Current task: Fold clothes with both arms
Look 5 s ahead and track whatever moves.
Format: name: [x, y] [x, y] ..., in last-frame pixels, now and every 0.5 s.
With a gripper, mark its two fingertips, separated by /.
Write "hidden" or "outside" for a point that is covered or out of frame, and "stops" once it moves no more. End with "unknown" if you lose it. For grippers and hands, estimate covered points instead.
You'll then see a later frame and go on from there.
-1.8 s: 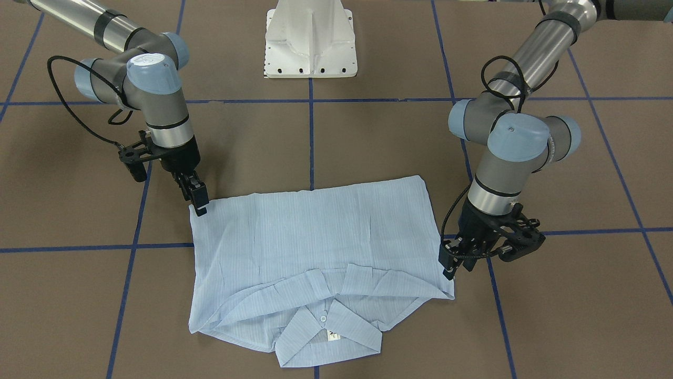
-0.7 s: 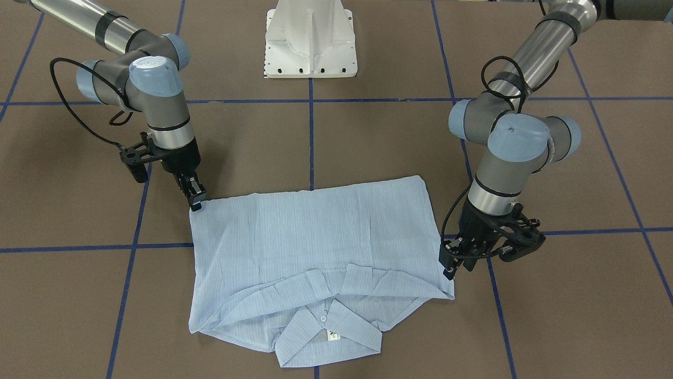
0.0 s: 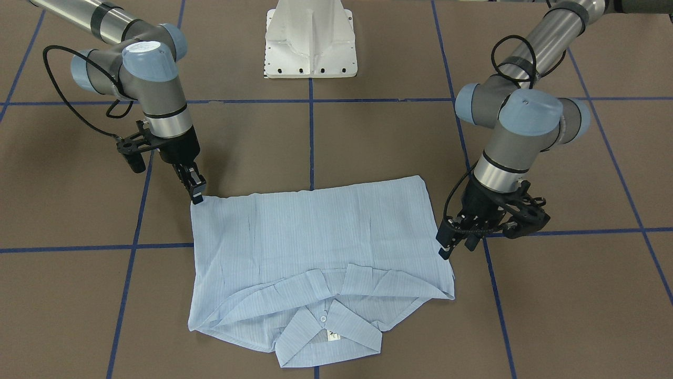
light blue shirt: [314, 264] [302, 234] [290, 204] [278, 174] [278, 173] [278, 173] [278, 173] [278, 173] [278, 173] [287, 185] [300, 203]
robot's left gripper: [469, 243]/[444, 250] [472, 197]/[441, 201] [448, 162]/[417, 161] [431, 153]/[401, 152] [420, 150]/[392, 153] [408, 152]/[384, 158] [399, 155]/[378, 161] [399, 164]/[381, 171] [397, 171]/[388, 174] [398, 177]/[398, 177] [411, 230]/[411, 230]
robot's right gripper: [197, 199]/[197, 199] [199, 148]/[198, 148] [217, 78]/[216, 78] [214, 36]/[210, 32] [224, 57]/[205, 40] [227, 123]/[204, 104] [216, 166]/[192, 145] [213, 171]/[189, 150] [207, 178]/[183, 157] [205, 182]/[180, 161] [203, 184]/[179, 162]

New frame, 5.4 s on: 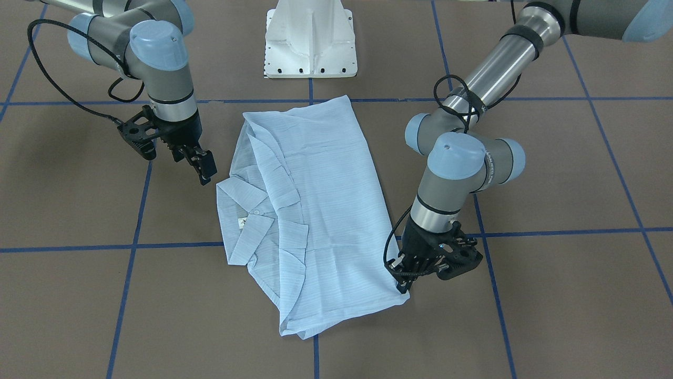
light blue shirt: [310, 216] [314, 222] [319, 228] stops
robot's left gripper: [403, 289]/[403, 289] [391, 322]/[390, 322] [410, 274]/[387, 277] [445, 227]/[424, 227] [454, 219]/[434, 219] [453, 217]/[432, 217] [450, 215]/[429, 215] [449, 215]/[428, 215] [448, 213]/[427, 212] [448, 212]/[426, 211] [449, 206]/[428, 204]
robot's right gripper: [205, 182]/[181, 161] [212, 181]/[188, 160] [250, 166]/[222, 150] [275, 144]/[241, 137] [282, 134]/[247, 133] [285, 140]/[252, 143] [289, 141]/[256, 145] [284, 147]/[251, 151] [258, 158]/[224, 162] [233, 148]/[196, 151] [255, 149]/[219, 152]

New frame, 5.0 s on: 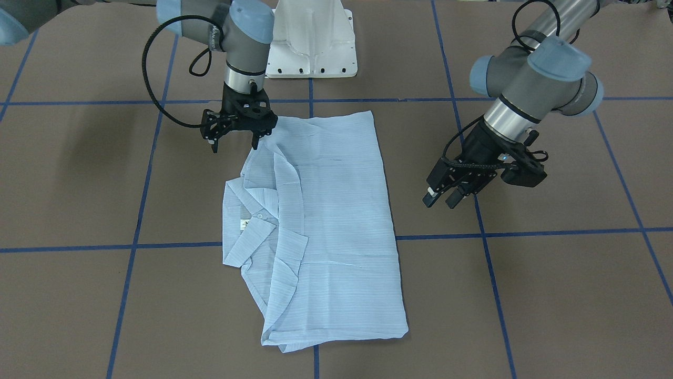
robot's left gripper: [448, 207]/[427, 206] [465, 191]/[444, 189] [467, 190]/[447, 187] [466, 190]/[445, 187] [466, 188]/[445, 185] [464, 185]/[444, 182] [463, 182]/[443, 178] stops
robot's right gripper: [252, 148]/[216, 151] [292, 164]/[257, 168] [297, 169]/[264, 173] [291, 168]/[258, 171] [263, 167]/[228, 171] [227, 157]/[190, 160] [245, 160]/[207, 164] [276, 157]/[241, 151] [280, 143]/[258, 128] [276, 140]/[260, 123] [277, 135]/[261, 119]

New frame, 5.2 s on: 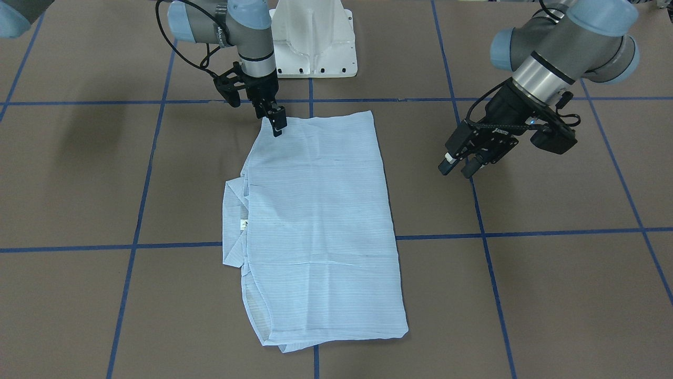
robot's left gripper: [464, 176]/[443, 173] [464, 176]/[443, 173] [464, 175]/[443, 172] [463, 173]/[442, 169] [458, 170]/[438, 168] [405, 152]/[392, 155] [378, 126]/[367, 133] [374, 114]/[363, 122] stops
robot's right gripper: [277, 137]/[262, 121] [275, 142]/[262, 128] [277, 141]/[266, 128] [276, 136]/[273, 132] [276, 131]/[276, 131] [274, 126]/[273, 126] stops

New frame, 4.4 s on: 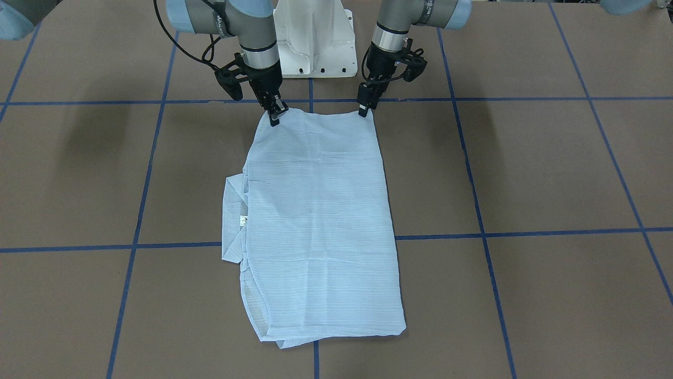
light blue shirt: [318, 227] [318, 227] [318, 227] [316, 220] [311, 196] [307, 182] [305, 176] [303, 177] [305, 193] [306, 206] [306, 211]
robot's left gripper: [371, 110]/[362, 117] [371, 111]/[363, 117] [368, 114]/[366, 116] [365, 110]/[365, 110] [355, 82]/[355, 82] [352, 50]/[352, 50] [354, 47]/[354, 47] [364, 92]/[364, 92] [375, 153]/[375, 153] [377, 219]/[377, 219] [394, 260]/[392, 261]
robot's right gripper: [274, 125]/[274, 124] [274, 124]/[274, 124] [275, 124]/[274, 123] [275, 123]/[275, 123] [271, 105]/[271, 105] [261, 69]/[260, 68] [255, 76]/[255, 75] [257, 122]/[257, 122] [261, 164]/[261, 164] [271, 213]/[270, 212] [271, 261]/[269, 258]

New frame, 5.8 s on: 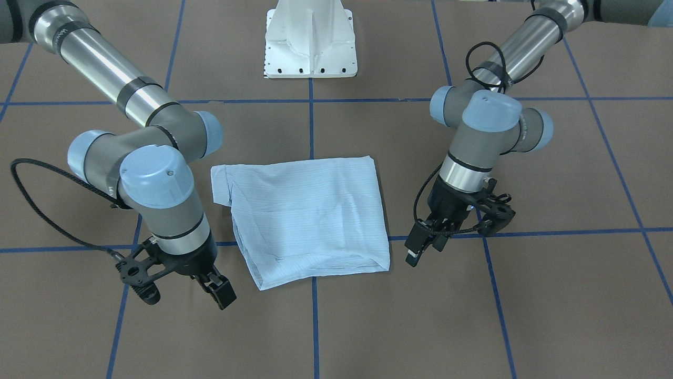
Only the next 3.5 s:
robot's left gripper: [434, 253]/[409, 267] [509, 220]/[473, 218] [651, 192]/[604, 180] outside/[672, 151] outside/[669, 144] stops
robot's right gripper: [226, 304]/[199, 277] [115, 284]/[78, 269] outside outside outside outside outside outside

